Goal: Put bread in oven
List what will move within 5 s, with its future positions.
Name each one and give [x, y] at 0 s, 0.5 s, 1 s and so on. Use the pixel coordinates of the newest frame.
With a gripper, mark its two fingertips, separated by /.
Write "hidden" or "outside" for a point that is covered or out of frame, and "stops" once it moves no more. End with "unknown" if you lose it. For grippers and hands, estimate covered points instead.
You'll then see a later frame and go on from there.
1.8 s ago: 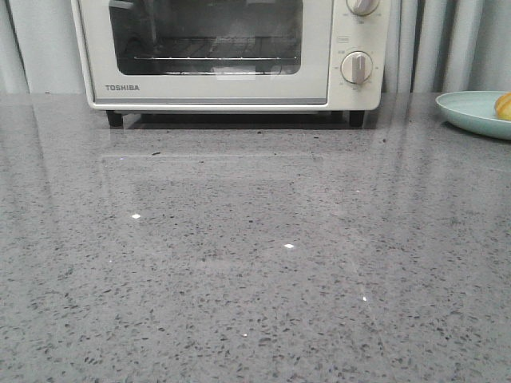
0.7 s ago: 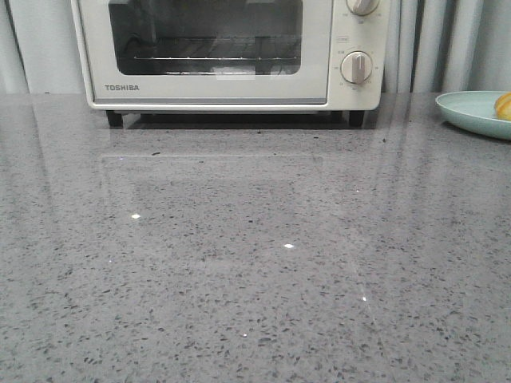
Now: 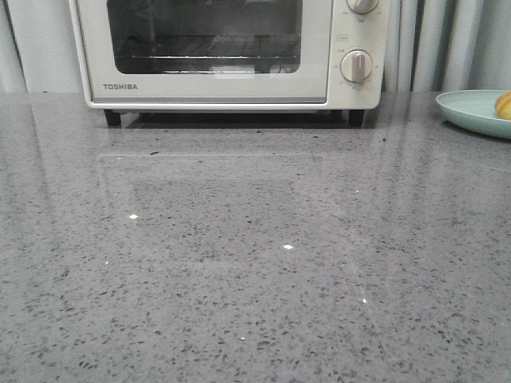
oven door with glass window: [206, 46] [206, 46] [206, 46] [206, 46] [205, 58] [201, 86] [197, 111] [194, 129] stops
left gripper: outside outside outside outside outside [137, 117]/[144, 102] [134, 108]/[141, 93] [129, 96]/[137, 81] outside outside outside

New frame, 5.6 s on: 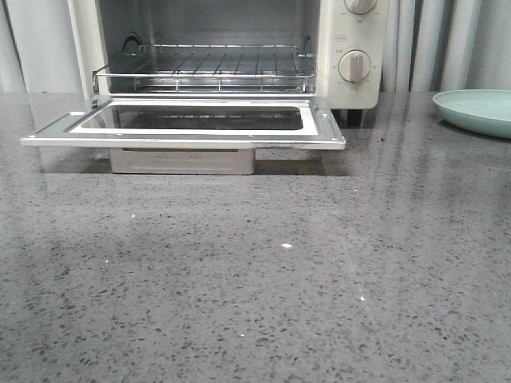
golden croissant bread: hidden [209, 0] [231, 37] [236, 42] stops

